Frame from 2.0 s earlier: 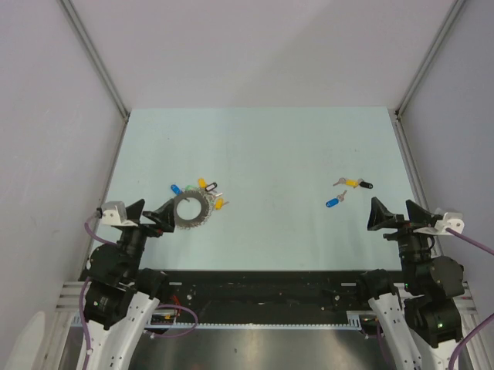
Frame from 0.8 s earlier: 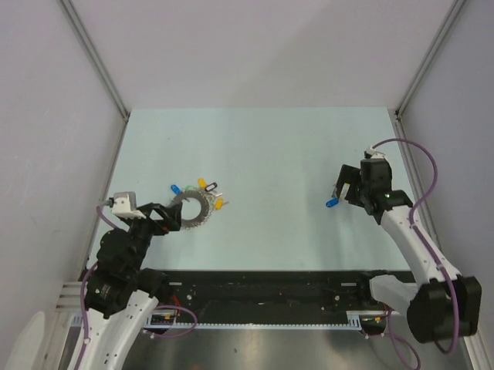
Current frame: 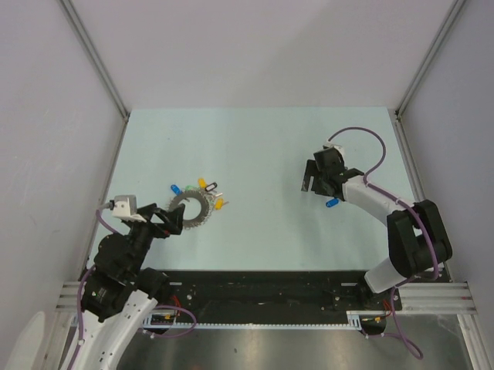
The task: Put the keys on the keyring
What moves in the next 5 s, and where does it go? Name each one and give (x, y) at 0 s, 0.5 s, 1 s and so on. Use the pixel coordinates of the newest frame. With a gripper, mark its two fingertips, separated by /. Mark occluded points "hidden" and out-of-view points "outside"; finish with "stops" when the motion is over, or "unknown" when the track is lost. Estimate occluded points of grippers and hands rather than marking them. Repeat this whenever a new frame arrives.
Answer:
key with blue tag: (336, 200) (336, 200) (336, 200) (336, 200) (338, 199) (342, 198) (346, 197) (302, 220) hidden (291, 223) (291, 223)
robot's left gripper: (157, 203)/(182, 203) (168, 206)/(194, 205) stops
robot's right gripper: (307, 187)/(328, 191) (328, 189)/(343, 194) (334, 194)/(340, 196) (335, 195)/(340, 197) (338, 196)/(340, 197) (347, 192)/(347, 192) (348, 191)/(348, 191) (302, 220)/(302, 220) (281, 221)/(292, 225) (277, 213)/(286, 211) (277, 217)/(283, 215)

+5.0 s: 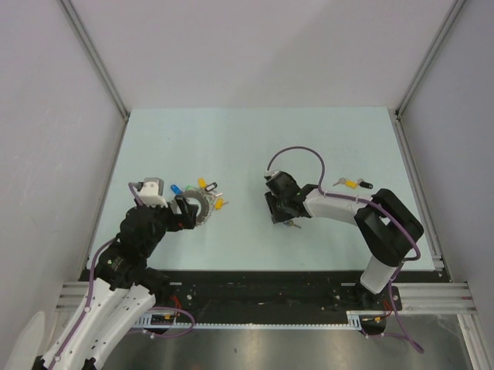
robot's left gripper: (170, 205)/(196, 205) (170, 205)/(196, 205) (172, 206)/(198, 206) (183, 213)/(208, 211) (192, 218)/(209, 214) (197, 215)/(206, 211) (203, 216)/(207, 214) (215, 219)/(215, 219) (211, 206)/(222, 206) (211, 213)/(218, 219) (212, 215)/(217, 223)
robot's right gripper: (274, 218)/(281, 216) (299, 212)/(307, 211) (289, 198)/(311, 195) (289, 174)/(314, 169) (299, 183)/(325, 178) (299, 183)/(324, 178) (298, 184)/(323, 178) (296, 184)/(321, 178) (295, 186)/(319, 179) stops

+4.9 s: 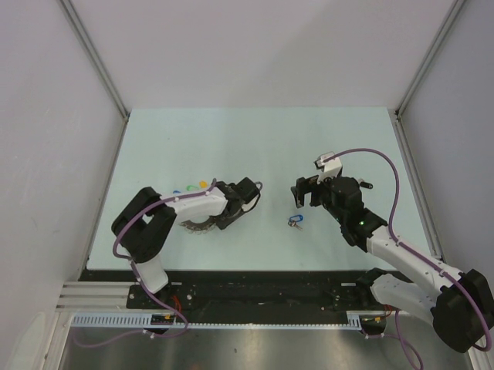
large metal keyring with tagged keys: (200, 212) (200, 212) (204, 213) (212, 214) (212, 214) (213, 214) (213, 214) (213, 214) (214, 215) (215, 217) (223, 216)
robot's left gripper: (212, 215)/(217, 223) (219, 216)/(220, 218) (228, 214)/(228, 214) (227, 203)/(241, 209) (229, 204)/(234, 207) (228, 208)/(231, 210) (229, 211)/(233, 214) (233, 214)/(237, 217) (233, 216)/(235, 217) (233, 215)/(233, 215) (231, 208)/(231, 208)
robot's right gripper: (292, 188)/(317, 179) (292, 188)/(316, 179) (292, 188)/(316, 179) (291, 188)/(315, 179) (291, 189)/(314, 179) (291, 189)/(314, 179) (290, 189)/(314, 180) (290, 189)/(314, 180) (290, 189)/(314, 180) (289, 190)/(313, 179) (277, 198)/(296, 182)

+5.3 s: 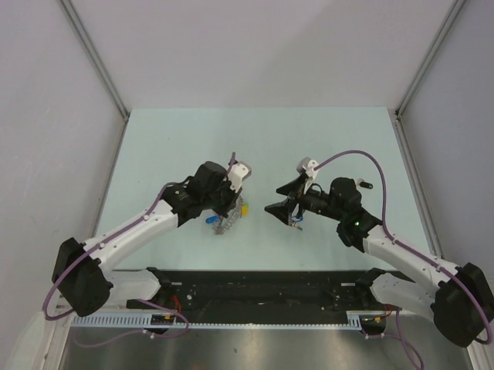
large metal keyring with tagged keys: (228, 215) (235, 221) (238, 224) (240, 225) (244, 223) (251, 222) (254, 227) (253, 223) (253, 219) (255, 222) (255, 225)
robot's left gripper: (235, 205)/(235, 205) (238, 208)/(238, 208) (239, 210)/(239, 210) (240, 210)/(240, 210) (227, 190)/(239, 203) (222, 180)/(236, 197) (238, 192)/(242, 204) (246, 199)/(248, 207) (251, 203)/(251, 210) stops
robot's right gripper: (265, 207)/(276, 190) (251, 213)/(253, 201) (244, 213)/(245, 202) (243, 210)/(243, 207) (247, 203)/(247, 203) (249, 202)/(249, 202) (255, 202)/(255, 202) (255, 199)/(255, 199) (255, 200)/(255, 200) (254, 200)/(254, 200) (254, 204)/(254, 202)

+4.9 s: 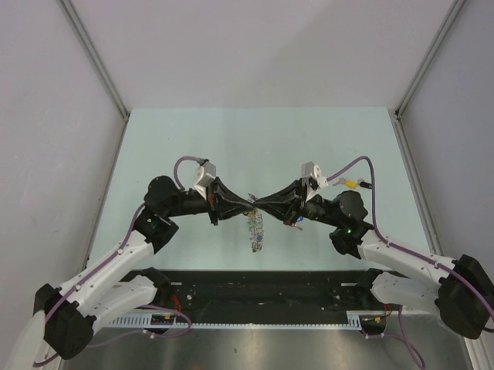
large metal keyring with tagged keys: (255, 224) (252, 227) (249, 229) (251, 233) (251, 235) (253, 231) (253, 227) (251, 226) (251, 229) stops
robot's left gripper: (254, 206)/(254, 206) (248, 205)/(248, 205) (244, 212)/(244, 212) (245, 217)/(245, 217) (245, 218)/(245, 218) (238, 204)/(241, 213) (240, 199)/(244, 209) (243, 204)/(246, 213) (245, 209)/(246, 213) (247, 211)/(247, 213) (246, 214)/(246, 214)
robot's right gripper: (254, 201)/(254, 201) (255, 201)/(258, 190) (251, 203)/(252, 192) (247, 211)/(247, 203) (244, 214)/(244, 212) (247, 210)/(247, 210) (252, 206)/(252, 206) (250, 205)/(250, 205) (248, 207)/(248, 207) (246, 208)/(246, 208) (248, 217)/(250, 198)

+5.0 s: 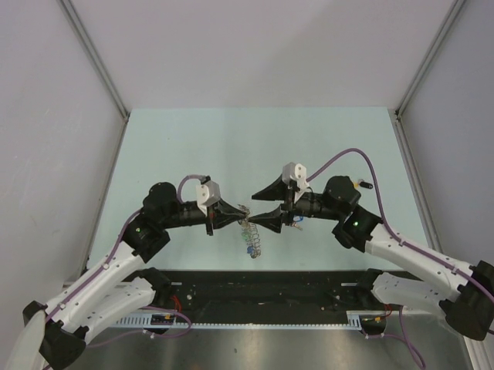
key with blue tag: (296, 221) (296, 221) (296, 221) (296, 221) (296, 221) (296, 222) (296, 223) (296, 223) (295, 223) (292, 218) (289, 206)
large metal keyring with tagged keys: (250, 232) (246, 236) (244, 235) (241, 230) (239, 227) (238, 227) (238, 227) (238, 227) (238, 228) (242, 226) (251, 221)
robot's left gripper: (245, 214)/(245, 214) (241, 220)/(241, 220) (239, 218)/(239, 218) (232, 212)/(232, 212) (231, 210)/(231, 210) (232, 211)/(232, 211) (232, 211)/(232, 211) (232, 212)/(232, 212) (232, 212)/(232, 212) (234, 213)/(234, 213) (250, 198)/(250, 198)
robot's right gripper: (249, 217)/(252, 196) (273, 205)/(289, 186) (288, 209)/(306, 199) (290, 217)/(296, 213) (290, 218)/(293, 216) (290, 220)/(291, 219) (288, 223)/(292, 219) (289, 219)/(293, 215) (292, 218)/(292, 218) (291, 211)/(291, 211) (287, 202)/(287, 202)

